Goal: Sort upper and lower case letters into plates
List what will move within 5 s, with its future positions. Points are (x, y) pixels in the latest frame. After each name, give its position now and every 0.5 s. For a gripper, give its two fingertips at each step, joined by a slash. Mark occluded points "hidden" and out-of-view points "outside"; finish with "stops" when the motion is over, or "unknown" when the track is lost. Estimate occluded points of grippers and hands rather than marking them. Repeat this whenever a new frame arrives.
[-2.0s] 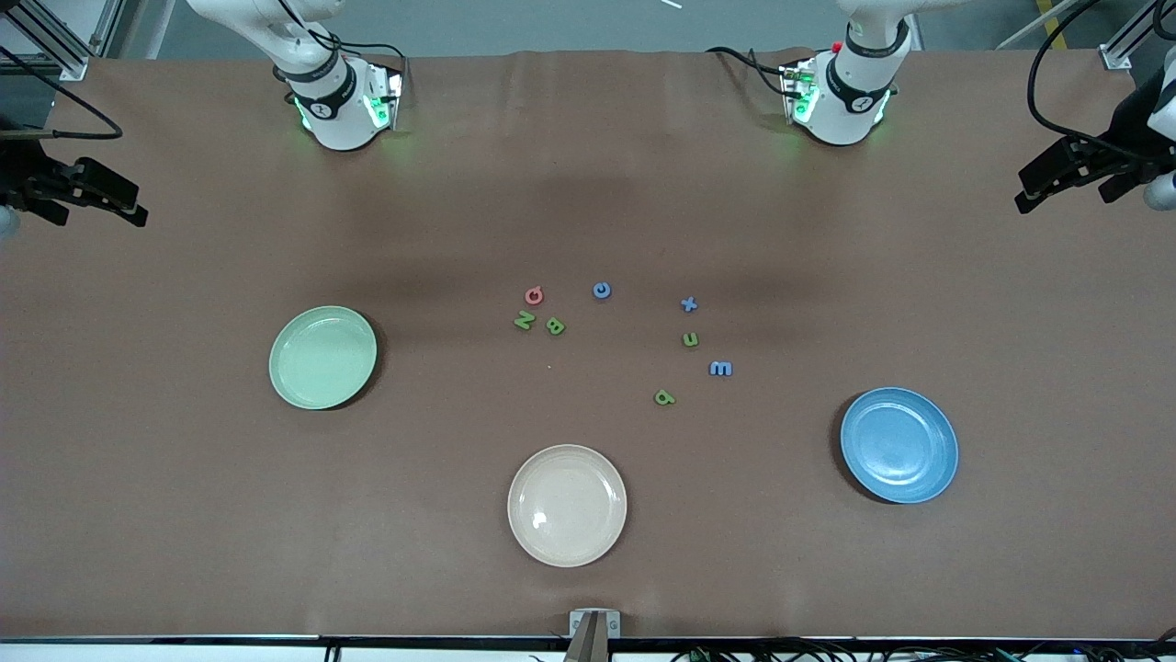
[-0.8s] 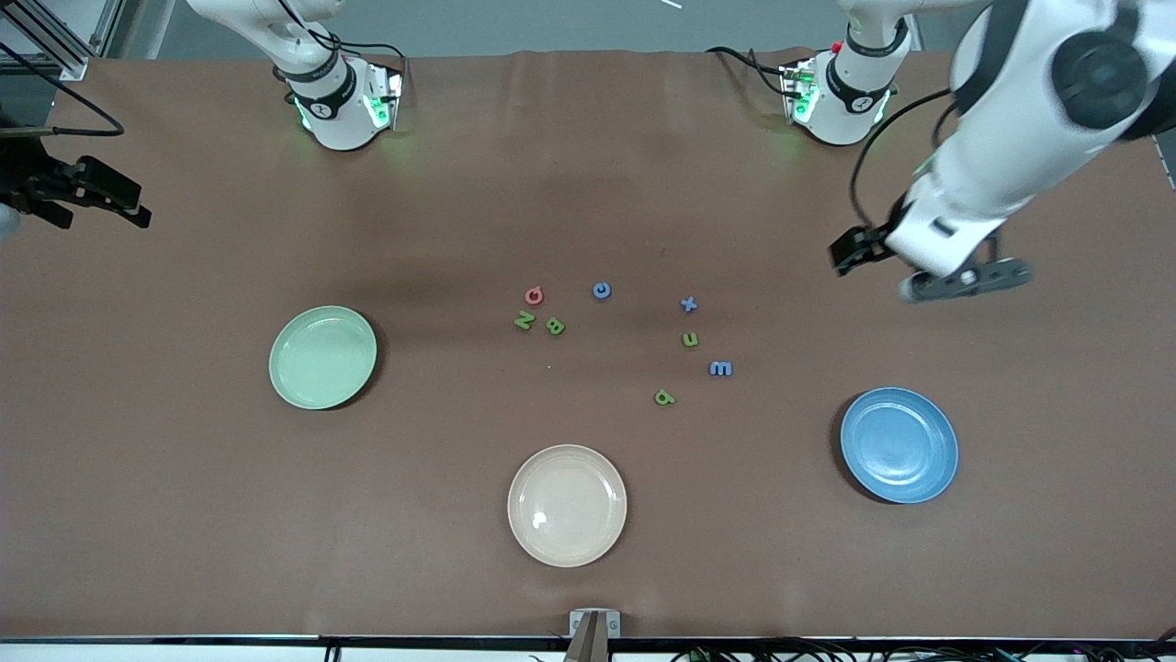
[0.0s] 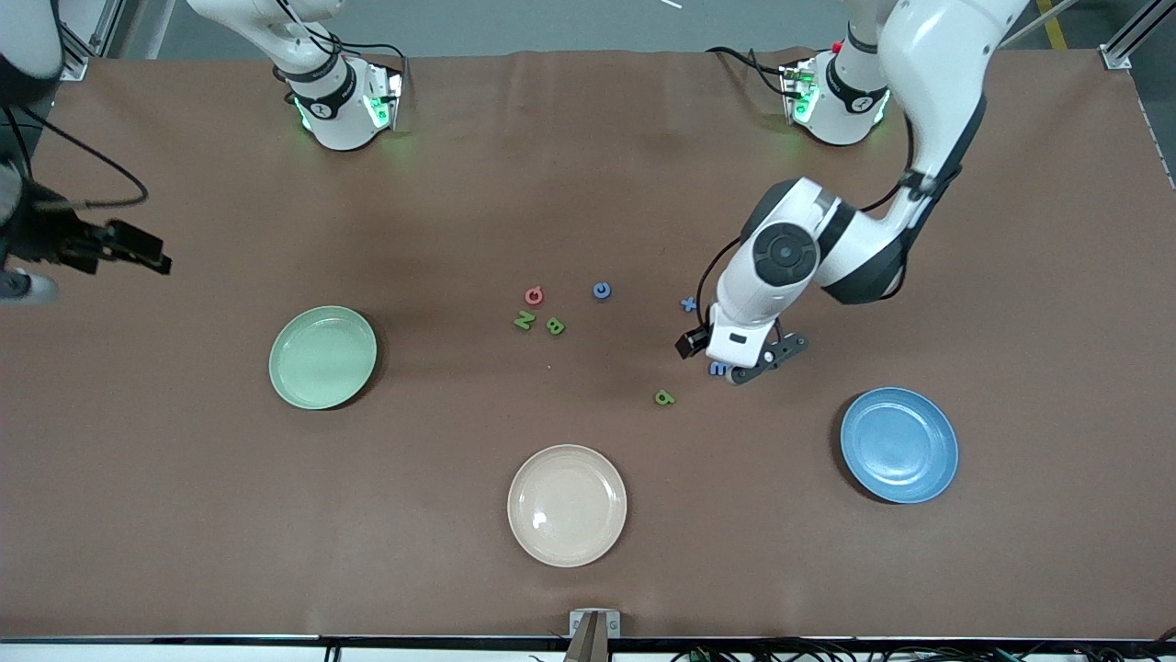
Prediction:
blue letter m: (720, 368) hidden hidden hidden hidden hidden hidden (911, 434) stops
robot's left gripper: (692, 351)/(733, 328) (700, 374)/(734, 356) (711, 383)/(736, 359) (714, 380)/(728, 354) (723, 380)/(728, 369) (829, 416)/(837, 404) (903, 431)/(914, 419) (827, 424)/(864, 393) (697, 366)/(739, 351) (677, 341)/(708, 333) (686, 342)/(707, 336)
robot's right gripper: (100, 267)/(167, 268) (203, 302)/(259, 315) (363, 309)/(413, 326) (441, 314)/(485, 331) (485, 318)/(522, 332) (499, 315)/(531, 327) (509, 313)/(536, 324) (510, 319)/(525, 325) (393, 335)/(411, 339) (311, 335)/(328, 337) (325, 332)/(341, 333)

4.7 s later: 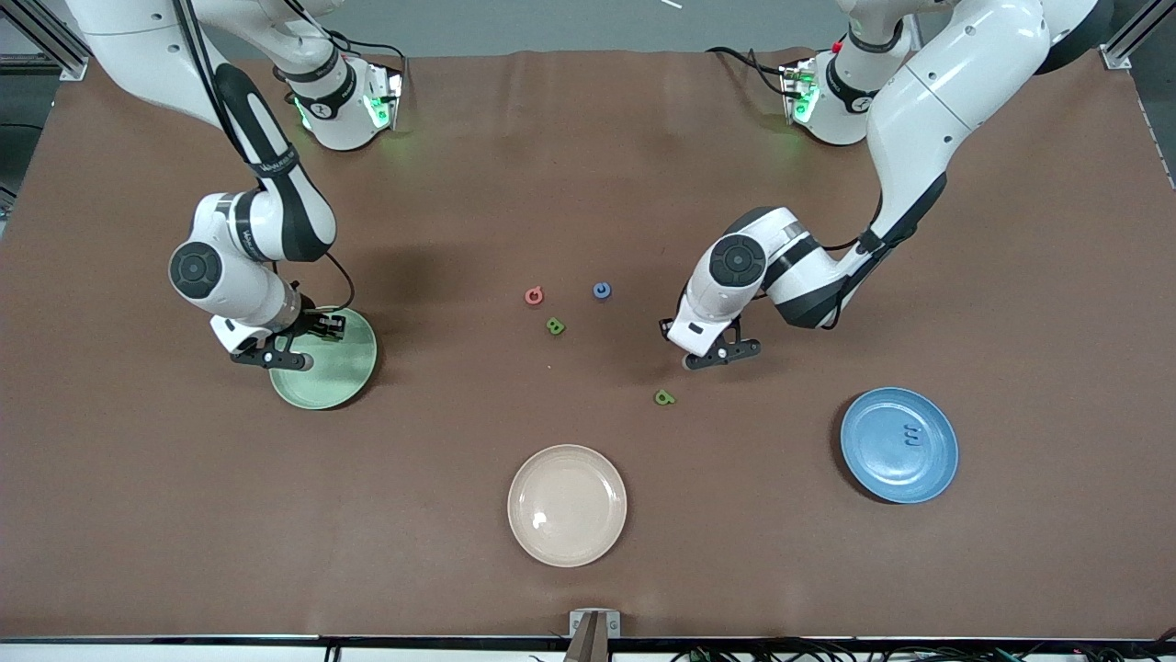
robot's left gripper: (678, 338)/(703, 332) (687, 342)/(707, 337) (690, 342)/(703, 338) (762, 382)/(774, 377) (880, 410)/(894, 406) (894, 424)/(920, 413) (834, 392)/(883, 379) (749, 337)/(792, 322) (687, 310)/(721, 295) (678, 306)/(706, 292) (681, 311)/(703, 300)
robot's right gripper: (321, 333)/(338, 335) (326, 331)/(343, 332) (310, 329)/(355, 335) (421, 316)/(464, 333) (504, 307)/(540, 331) (536, 314)/(568, 340) (546, 321)/(570, 340) (548, 322)/(560, 332) (489, 328)/(504, 339) (354, 343)/(371, 350) (321, 354)/(337, 359)

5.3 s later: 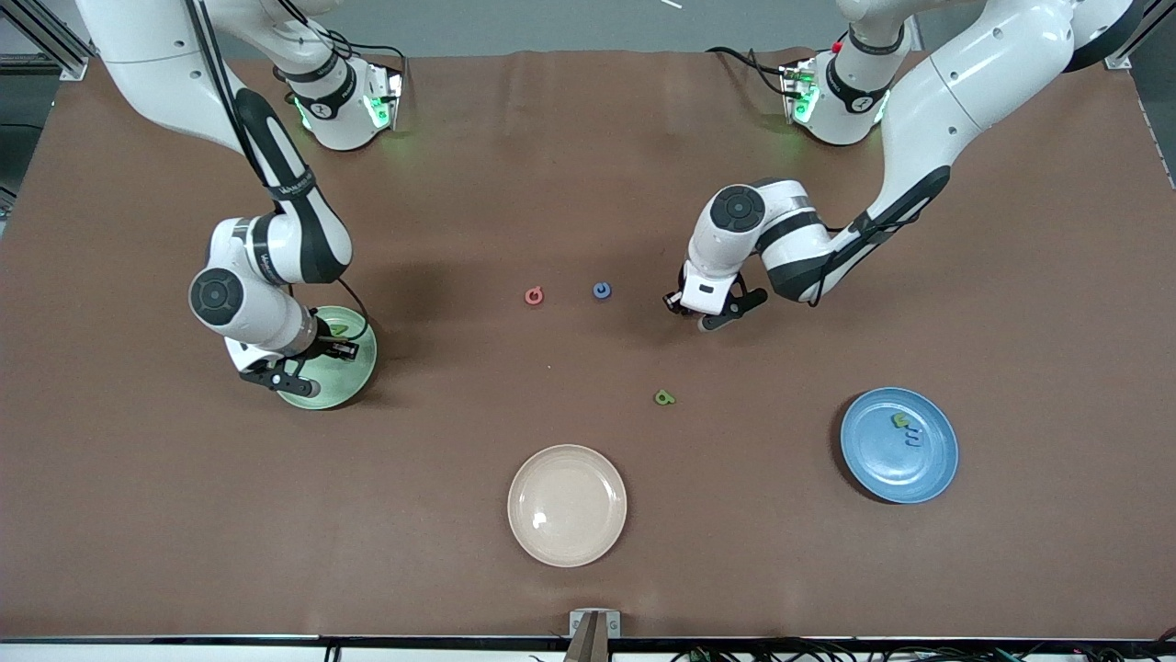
robot's left gripper: (683, 311)/(696, 304) (708, 346)/(718, 339) (823, 414)/(835, 408) (888, 438)/(905, 429) (822, 442)/(864, 417) (691, 419)/(728, 388) (635, 406)/(664, 376) (646, 410)/(668, 383) (655, 405)/(663, 395) (732, 445)/(740, 433) (860, 449)/(870, 438)
robot's right gripper: (335, 352)/(351, 356) (339, 351)/(363, 357) (340, 331)/(387, 343) (461, 298)/(505, 315) (511, 283)/(550, 300) (517, 285)/(550, 300) (526, 293)/(541, 299) (477, 311)/(493, 317) (339, 348)/(358, 352) (275, 360)/(293, 361) (287, 355)/(305, 356)

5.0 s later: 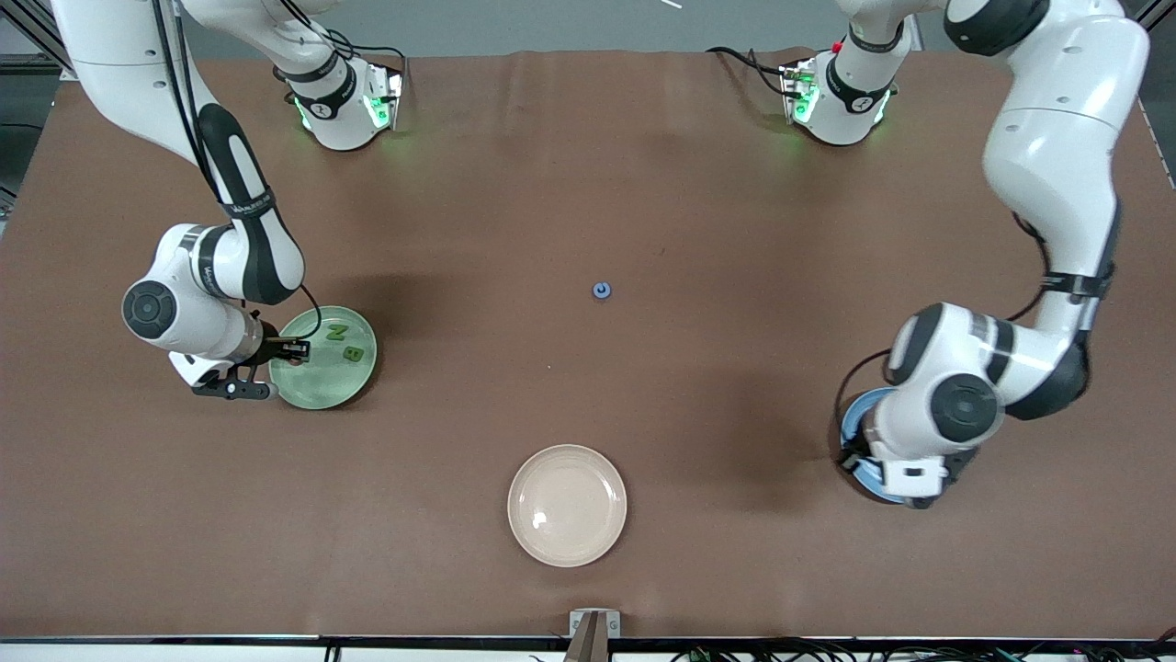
robot's left gripper: (849, 449)/(859, 438) (898, 446)/(911, 434) (929, 468)/(973, 437) (1015, 436)/(1079, 413) (1039, 361)/(1114, 345) (1039, 278)/(1116, 271) (1014, 229)/(1090, 222) (1010, 231)/(1085, 225) (1012, 248)/(1086, 243) (1035, 253)/(1108, 244) (1038, 260)/(1110, 251)
robot's right gripper: (287, 356)/(304, 357) (281, 353)/(318, 355) (353, 338)/(397, 347) (486, 289)/(527, 308) (556, 262)/(591, 286) (573, 278)/(606, 302) (583, 275)/(610, 295) (594, 281)/(614, 296) (586, 286)/(599, 296) (508, 311)/(524, 320) (348, 349)/(365, 354)

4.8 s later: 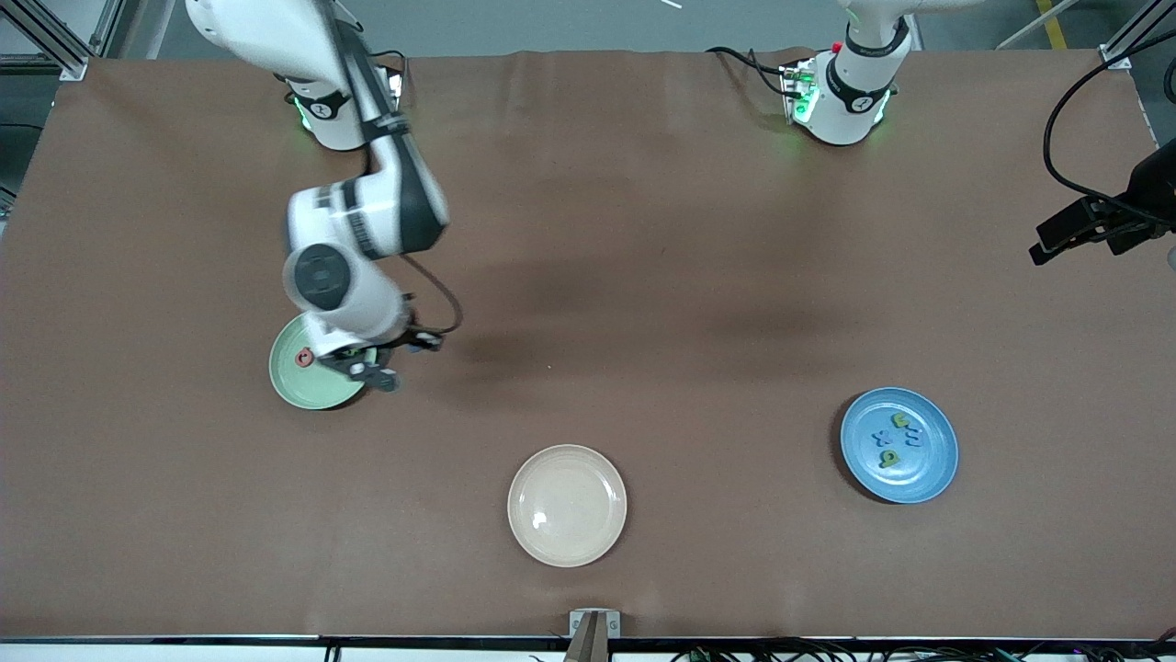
robot's left gripper: (1036, 260)/(1107, 250) (1041, 260)/(1114, 250) (1038, 263)/(1111, 253) (1040, 263)/(1114, 254) (1046, 269)/(1120, 259) (1074, 270)/(1153, 259) (1075, 266)/(1157, 258) (1067, 259)/(1147, 252) (1063, 253)/(1144, 247) (1078, 244)/(1162, 236) (1077, 246)/(1160, 239)
robot's right gripper: (407, 336)/(425, 343) (302, 361)/(319, 365) (317, 370)/(334, 373) (321, 370)/(337, 373) (312, 369)/(340, 374) (215, 361)/(271, 364) (131, 355)/(197, 358) (106, 364)/(177, 366) (98, 348)/(169, 355) (80, 339)/(148, 343) (88, 317)/(158, 319)

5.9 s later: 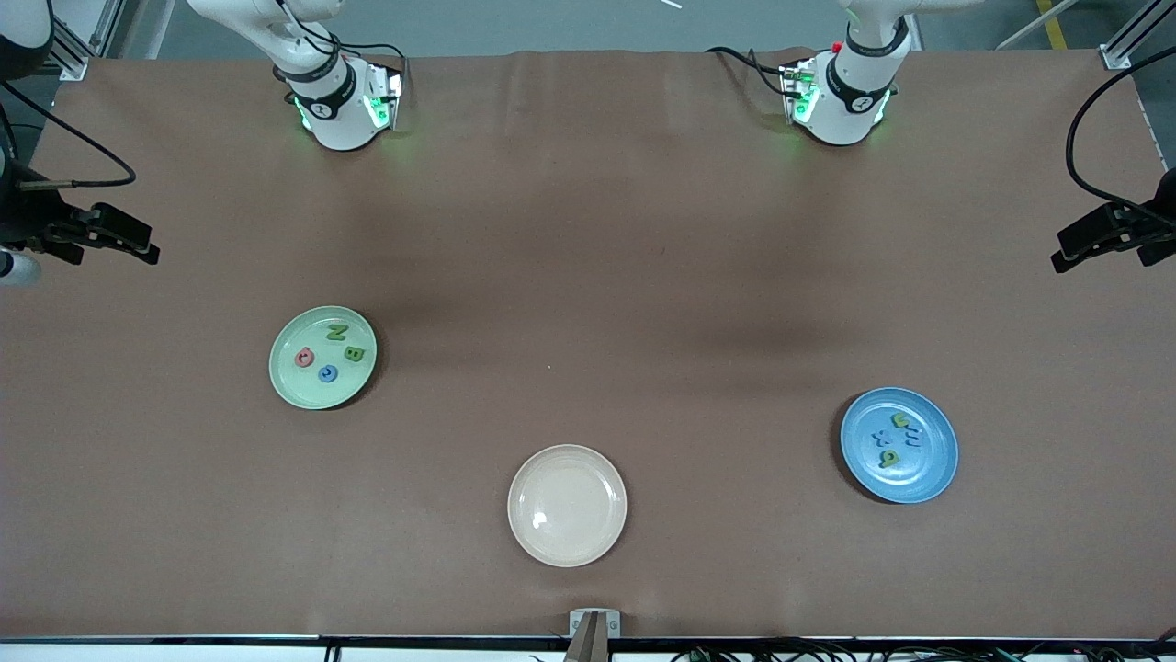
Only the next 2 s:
robot's left gripper: (1058, 267)/(1137, 260) (1057, 269)/(1137, 263) (1064, 265)/(1146, 259) (1036, 256)/(1117, 253) (1001, 231)/(1082, 232)
robot's right gripper: (84, 258)/(155, 257) (65, 236)/(137, 237) stops

